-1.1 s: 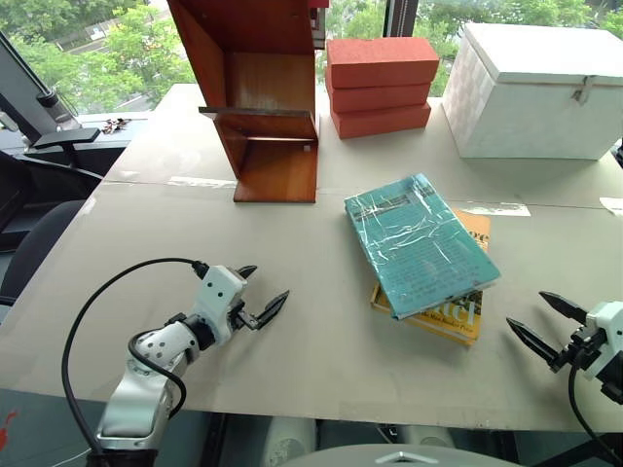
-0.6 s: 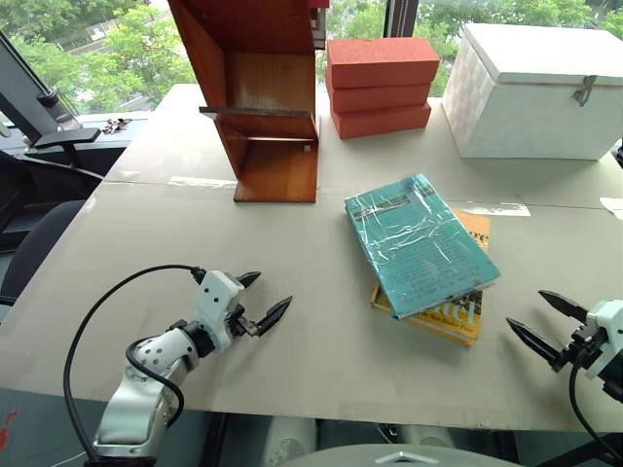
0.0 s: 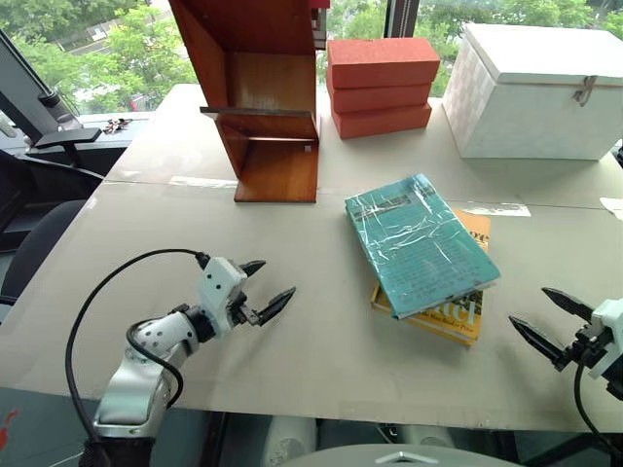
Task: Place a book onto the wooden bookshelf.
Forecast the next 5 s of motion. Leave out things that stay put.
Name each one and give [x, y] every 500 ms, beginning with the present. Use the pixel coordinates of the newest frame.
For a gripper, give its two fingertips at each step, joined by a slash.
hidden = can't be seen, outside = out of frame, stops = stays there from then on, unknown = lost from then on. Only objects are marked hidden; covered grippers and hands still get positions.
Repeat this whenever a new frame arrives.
teal plastic-wrapped book: [422, 244] [423, 243] [426, 242] [430, 242] [451, 184] [447, 95] [372, 51] [329, 72] [277, 80] [288, 100] [281, 99]
left gripper: [266, 262]/[296, 287] [332, 249]/[352, 256] [381, 253]/[390, 242] [389, 252]/[394, 234] [399, 198]/[405, 196] [374, 103]/[385, 118] [282, 19]/[292, 54] [259, 50]/[272, 79] [236, 64]/[248, 85] [224, 54]/[219, 86] [194, 53]/[196, 97]
right gripper: [508, 315]/[541, 288] [523, 311]/[557, 275] [529, 309]/[563, 269] [532, 305]/[569, 265] [530, 291]/[568, 251] [527, 245]/[564, 207] [523, 169]/[553, 135] [509, 159]/[537, 127] stops

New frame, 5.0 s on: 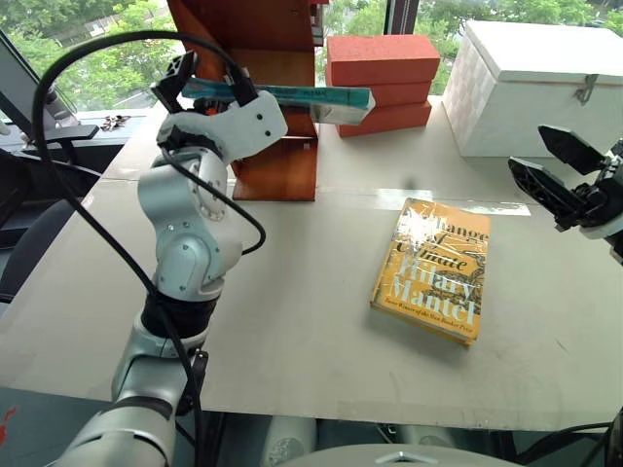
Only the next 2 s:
left gripper: [192, 53]/[195, 97] [266, 139]/[323, 154] [349, 130]/[403, 125] [349, 99]/[357, 113] [329, 150]/[360, 143]
right gripper: [508, 159]/[538, 125] [507, 162]/[537, 130] [511, 161]/[544, 126] [515, 160]/[548, 126] [506, 180]/[538, 148]

